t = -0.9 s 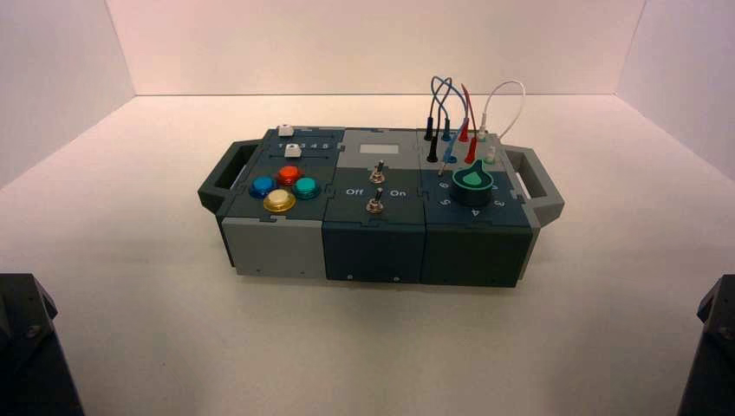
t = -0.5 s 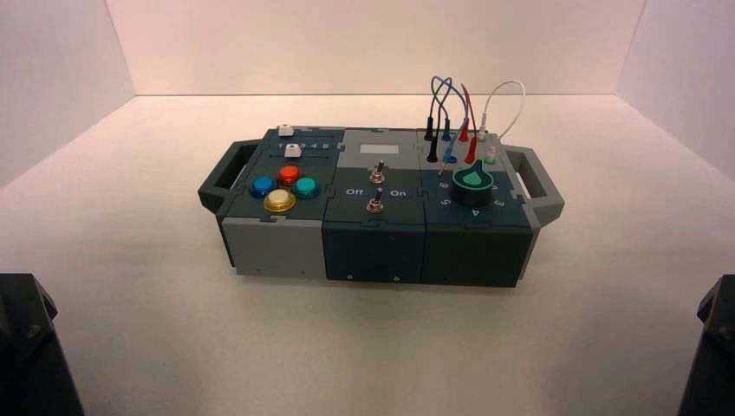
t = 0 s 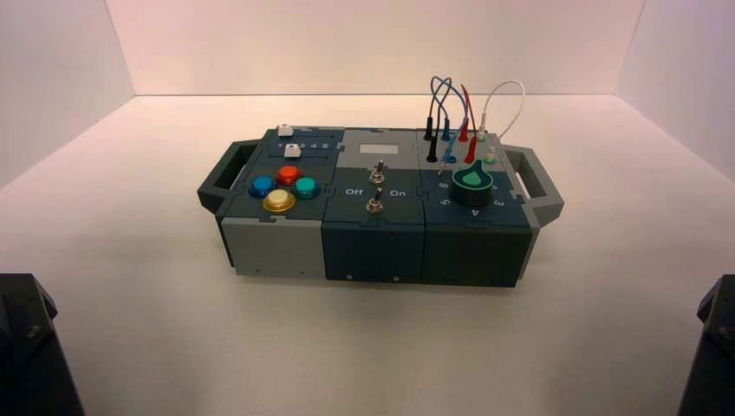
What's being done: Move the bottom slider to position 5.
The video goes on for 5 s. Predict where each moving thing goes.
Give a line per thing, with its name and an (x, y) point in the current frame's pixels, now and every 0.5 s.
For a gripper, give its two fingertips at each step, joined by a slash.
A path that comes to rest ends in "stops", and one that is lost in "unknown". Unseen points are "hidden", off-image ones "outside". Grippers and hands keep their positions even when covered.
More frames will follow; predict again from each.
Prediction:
white slider knob: (293, 151) (293, 151) (293, 151) (293, 151) (293, 151) (293, 151) (293, 151) (293, 151) (298, 151) (305, 151) (319, 151)
robot's left gripper: outside outside outside (194, 57)/(194, 57) (235, 107)/(235, 107) (255, 138)/(255, 138) (269, 139)/(269, 139) (277, 144)/(277, 144) (290, 146)/(291, 146) (299, 148)/(299, 148) (316, 149)/(316, 149)
robot's right gripper: outside outside outside (571, 11)/(571, 11) (537, 18)/(537, 18) (533, 31)/(533, 31) stops

